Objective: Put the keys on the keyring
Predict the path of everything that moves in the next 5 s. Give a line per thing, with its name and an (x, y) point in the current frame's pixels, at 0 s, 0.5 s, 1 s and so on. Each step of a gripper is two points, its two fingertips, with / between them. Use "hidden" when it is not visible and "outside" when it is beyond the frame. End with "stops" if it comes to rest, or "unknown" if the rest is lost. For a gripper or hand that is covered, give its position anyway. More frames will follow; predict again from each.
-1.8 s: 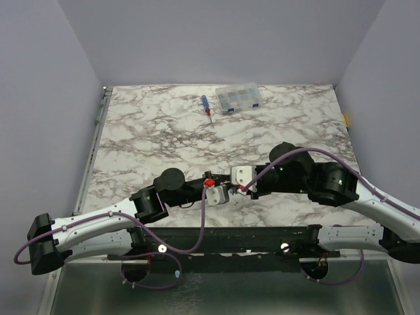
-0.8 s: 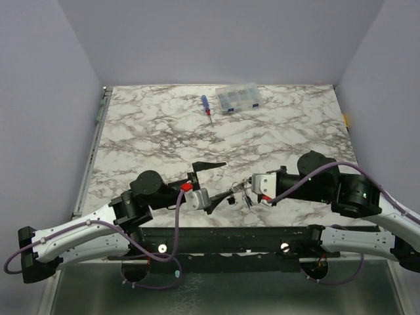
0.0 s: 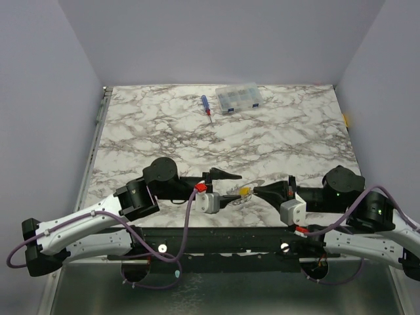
large metal keyring plate with yellow grip: (244, 192) (241, 198) (239, 206) (238, 206) (238, 204) (239, 202) (238, 201) (234, 203) (232, 202) (233, 207) (235, 210)
key with black tag: hidden (221, 215) (237, 216) (238, 217) (233, 218) (227, 218) (220, 219) (222, 218) (222, 217) (233, 222) (239, 223)
key with blue tag: hidden hidden (225, 225) (227, 224) hidden hidden (219, 217) (222, 219) (220, 217) (225, 226) (228, 229)
robot's left gripper: (242, 179)/(242, 196) (244, 184)/(243, 197) (248, 187)/(245, 204) (247, 199)/(247, 199) (245, 184)/(243, 203) (243, 188)/(241, 201) (245, 191)/(243, 201) (244, 198)/(244, 198) (243, 194)/(243, 194) (245, 195)/(245, 196) (249, 198)/(249, 198)
robot's right gripper: (253, 191)/(253, 190) (249, 196)/(249, 196) (248, 199)/(248, 198) (247, 199)/(247, 198) (247, 198)/(247, 198) (247, 197)/(247, 197) (246, 197)/(246, 196) (245, 197)/(245, 196) (247, 194)/(247, 194) (245, 197)/(245, 197) (246, 199)/(246, 199)

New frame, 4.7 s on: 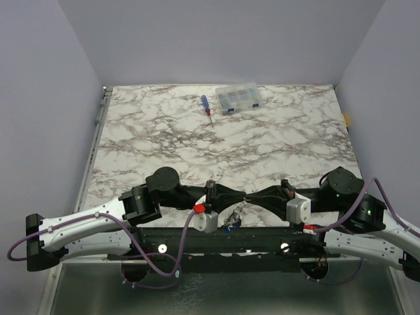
large metal keyring plate with yellow grip: (234, 209) (235, 210) (237, 203) (239, 195) (242, 189) (243, 188) (244, 189) (244, 189) (243, 188) (244, 187) (245, 180)
key with black tag: (236, 224) (240, 222) (240, 211) (246, 197) hidden hidden hidden hidden hidden hidden hidden
key with blue tag: (227, 228) (229, 230) (229, 218) (229, 204) hidden hidden hidden (245, 195) hidden hidden hidden
robot's left gripper: (247, 197)/(247, 198) (248, 195)/(248, 199) (233, 179)/(235, 199) (232, 164)/(237, 188) (251, 164)/(256, 186) (257, 165)/(263, 188) (254, 171)/(258, 189) (256, 174)/(259, 193) (260, 182)/(261, 189) (261, 181)/(262, 183) (256, 179)/(256, 181)
robot's right gripper: (245, 198)/(245, 198) (246, 199)/(246, 198) (250, 193)/(250, 192) (248, 184)/(248, 184) (257, 181)/(257, 181) (256, 183)/(256, 183) (257, 185)/(257, 184) (259, 184)/(259, 183) (259, 185)/(259, 184) (259, 188)/(261, 182) (263, 198)/(267, 179)

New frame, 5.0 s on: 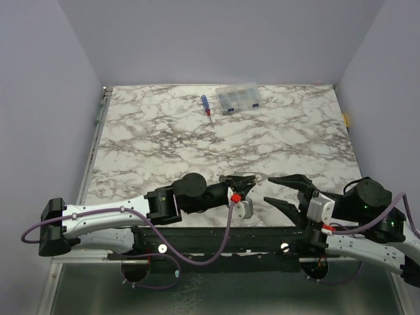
large metal keyring plate with yellow grip: (245, 179) (239, 176) (237, 175) (236, 175) (238, 177) (261, 210) stops
robot's left gripper: (256, 179)/(256, 181) (251, 177)/(252, 178) (251, 176)/(251, 178) (250, 176)/(250, 178) (249, 176)/(249, 178) (250, 169)/(253, 179) (235, 170)/(243, 188) (227, 160)/(242, 170) (231, 167)/(250, 170) (238, 179)/(250, 180) (239, 184)/(249, 183)
robot's right gripper: (263, 197)/(267, 179) (253, 188)/(255, 174) (254, 183)/(258, 172) (252, 177)/(253, 175) (254, 175)/(254, 174) (252, 173)/(252, 173) (257, 172)/(258, 170) (254, 180)/(267, 177) (264, 176)/(279, 177) (274, 175)/(287, 179) (274, 175)/(286, 179)

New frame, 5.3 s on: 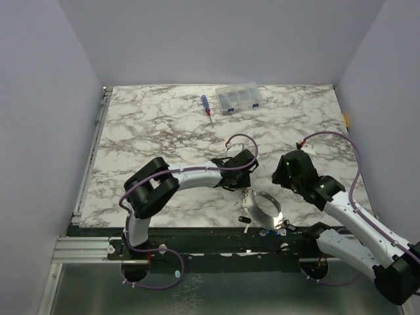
large metal keyring plate with yellow grip: (262, 208) (262, 208) (263, 209) (263, 209) (261, 208) (259, 207) (257, 202) (251, 189) (249, 183) (251, 188) (246, 193)
key with black tag: (245, 221) (245, 221) (245, 221) (245, 221) (244, 222) (243, 222) (242, 217) (242, 199) (234, 187) (237, 185) (236, 193)
key with blue tag: (264, 232) (264, 232) (265, 232) (266, 233) (264, 233) (261, 232) (255, 225) (243, 199) (243, 203) (250, 207) (241, 215)
robot's left gripper: (240, 184)/(248, 184) (246, 186)/(250, 185) (246, 188)/(250, 187) (248, 188)/(248, 188) (248, 181)/(248, 181) (250, 177)/(250, 177) (251, 174)/(251, 174) (254, 164)/(254, 164) (249, 158)/(249, 158) (255, 159)/(255, 159) (254, 166)/(254, 166)
robot's right gripper: (274, 175)/(286, 178) (274, 174)/(286, 178) (274, 174)/(285, 178) (274, 174)/(285, 177) (275, 173)/(285, 176) (275, 172)/(284, 174) (275, 166)/(283, 168) (265, 166)/(275, 164) (262, 169)/(274, 157) (257, 176)/(265, 153) (251, 177)/(254, 160)

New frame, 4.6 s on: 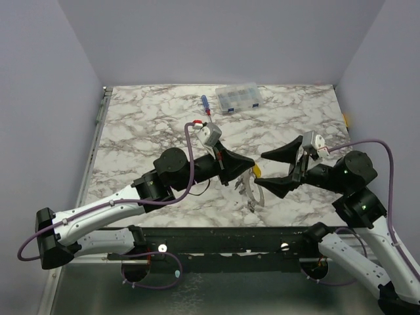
large metal keyring plate with yellow grip: (251, 189) (246, 193) (247, 194) (248, 190) (240, 191) (247, 196) (247, 203) (250, 210) (252, 211) (255, 204) (255, 201)
key with black tag: (238, 185) (238, 193) (246, 195) (243, 196) (259, 188) (255, 201) (261, 199) (258, 208) (259, 211) (252, 210) (251, 209)
key with blue tag: (251, 207) (242, 214) (245, 211) (244, 198) (250, 193) (257, 202) (248, 206) (243, 227) (244, 226) (247, 220) (249, 217)
robot's left gripper: (254, 161)/(254, 161) (254, 166)/(254, 166) (254, 166)/(254, 166) (255, 166)/(255, 166) (256, 165)/(256, 165) (249, 165)/(252, 169) (244, 175)/(246, 188) (255, 182)/(255, 193) (257, 188)/(258, 198) (257, 184)/(259, 199) (257, 184)/(258, 197)
robot's right gripper: (255, 178)/(261, 154) (250, 176)/(252, 163) (250, 178)/(250, 170) (250, 180)/(250, 172) (252, 175)/(252, 174) (254, 178)/(254, 177) (259, 187)/(259, 186) (260, 190)/(260, 190) (260, 192)/(260, 192) (259, 190)/(259, 190) (258, 188)/(257, 187)

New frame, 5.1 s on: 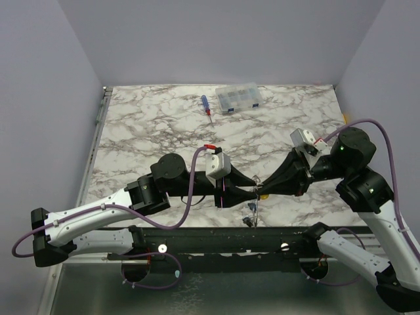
large metal keyring plate with yellow grip: (255, 200) (255, 196) (255, 195) (256, 193) (257, 191) (221, 201) (213, 203) stops
key with black tag: (251, 208) (252, 214) (249, 216) (249, 216) (249, 216) (236, 195) (234, 191) stops
key with blue tag: (249, 217) (252, 215) (249, 217) (247, 215) (245, 213) (238, 209) stops
robot's left gripper: (257, 184)/(258, 196) (256, 184)/(257, 190) (257, 186)/(257, 187) (256, 180)/(256, 180) (256, 173)/(256, 173) (246, 166)/(249, 170) (194, 168)/(210, 170) (197, 183)/(207, 183) (199, 185)/(208, 184) (196, 183)/(204, 187) (200, 186)/(202, 187)
robot's right gripper: (257, 187)/(257, 187) (256, 184)/(256, 184) (256, 184)/(256, 184) (260, 193)/(256, 177) (261, 194)/(258, 173) (259, 166)/(265, 155) (256, 171)/(268, 163) (254, 177)/(268, 172) stops

